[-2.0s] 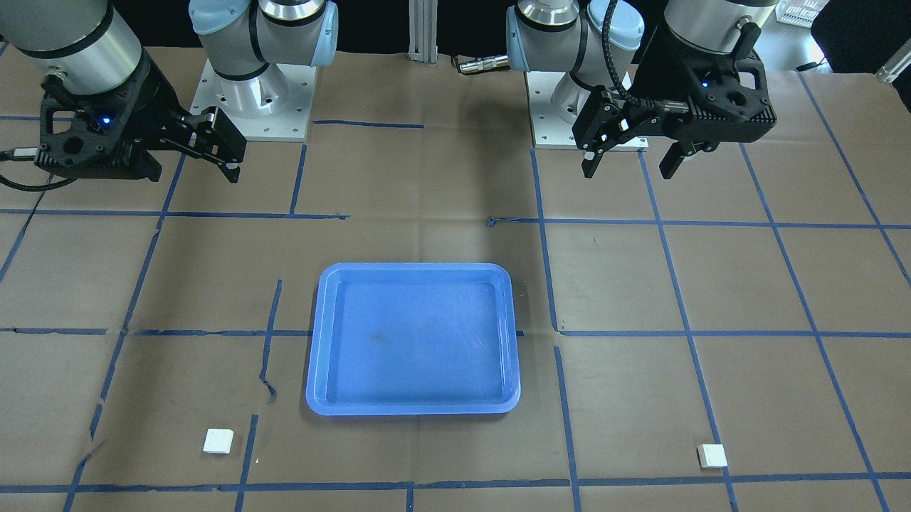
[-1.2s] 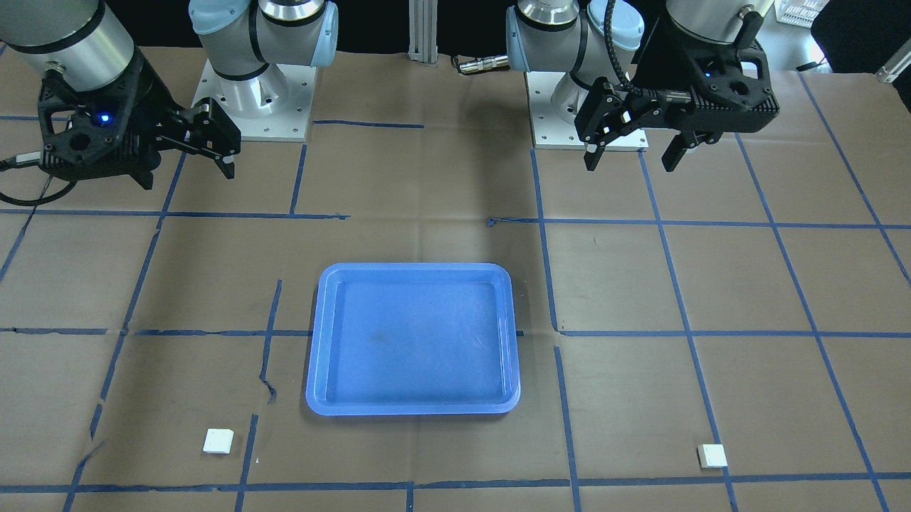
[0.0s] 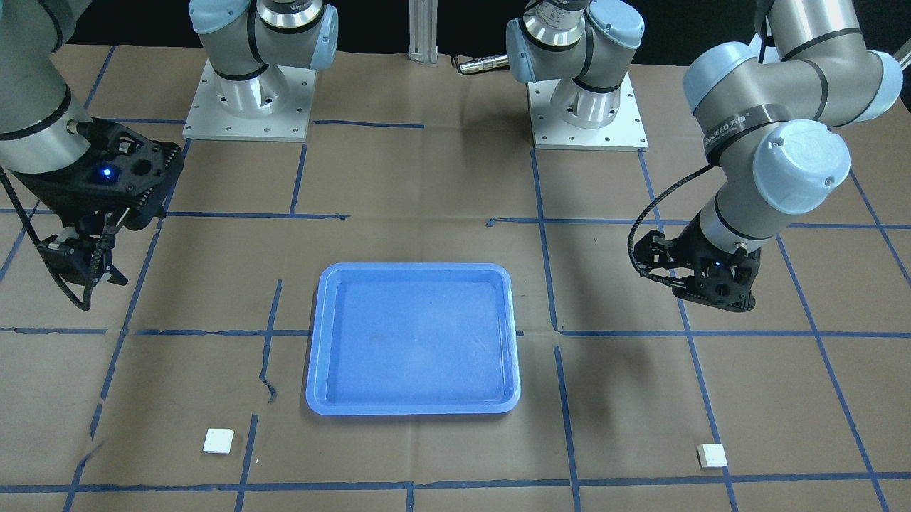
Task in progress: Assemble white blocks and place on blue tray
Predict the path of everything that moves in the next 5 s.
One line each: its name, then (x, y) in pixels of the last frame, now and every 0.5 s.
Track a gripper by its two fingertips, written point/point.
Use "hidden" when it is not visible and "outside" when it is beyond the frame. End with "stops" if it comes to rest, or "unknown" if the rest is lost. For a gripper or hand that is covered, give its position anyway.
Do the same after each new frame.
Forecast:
small white block: (218, 441) (218, 441) (218, 441) (218, 441) (218, 441) (218, 441) (218, 441) (218, 441) (208, 431) (197, 421) (195, 405)
small white block: (712, 455) (712, 455) (712, 455) (712, 455) (712, 455) (712, 455) (710, 452) (709, 448) (637, 418) (560, 385) (496, 359)
robot's left gripper: (700, 286)/(644, 273) (729, 347)/(678, 316) (742, 401)/(706, 352) (727, 427)/(702, 375) (730, 455)/(712, 398) (726, 474)/(709, 416) (718, 477)/(703, 420) (708, 461)/(702, 435) (691, 452)/(688, 429) (580, 402)/(580, 380) (478, 356)/(480, 335)
robot's right gripper: (159, 222)/(122, 283) (145, 285)/(109, 353) (157, 359)/(135, 431) (186, 380)/(175, 445) (210, 393)/(199, 454) (217, 400)/(207, 459) (219, 408)/(210, 459) (219, 417)/(211, 457) (218, 427)/(213, 449) (203, 427)/(197, 451) (194, 386)/(188, 411)

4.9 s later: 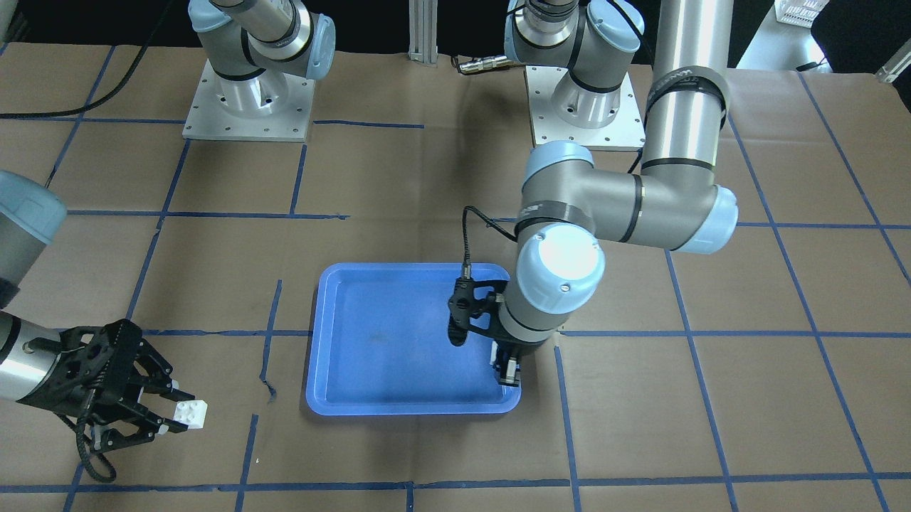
small white block: (189, 414) (211, 378) (233, 342) (250, 318) (256, 320) (281, 323) (314, 325) (352, 326) (390, 327) (403, 323) (407, 326)
small white block: (503, 361) (475, 351) (447, 341) (429, 333) stops
robot's left gripper: (501, 365)/(503, 344) (430, 344)/(433, 325) (425, 342)/(428, 324) (426, 345)/(430, 311) (437, 337)/(440, 287) (512, 280)/(502, 225) (581, 219)/(553, 167) (614, 208)/(559, 174) (623, 189)/(555, 187) (619, 172)/(552, 175) (625, 168)/(558, 172)
robot's right gripper: (192, 402)/(185, 427) (221, 337)/(217, 359) (242, 310)/(239, 331) (249, 309)/(246, 329) (255, 311)/(252, 332) (274, 313)/(271, 334) (327, 314)/(324, 335) (374, 319)/(371, 338) (392, 318)/(390, 336) (402, 314)/(401, 332) (406, 314)/(405, 332)

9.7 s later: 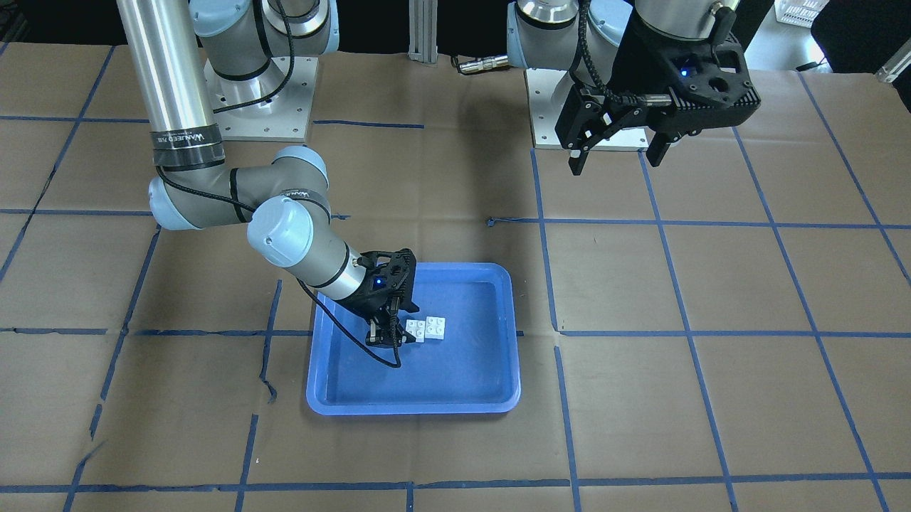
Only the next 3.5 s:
robot's right gripper: (415, 312)/(411, 340) (415, 312)/(411, 339) (414, 311)/(410, 338) (410, 306)/(404, 348) (374, 286)/(354, 341) (291, 242)/(230, 286) (227, 174)/(151, 181) (226, 163)/(154, 150)

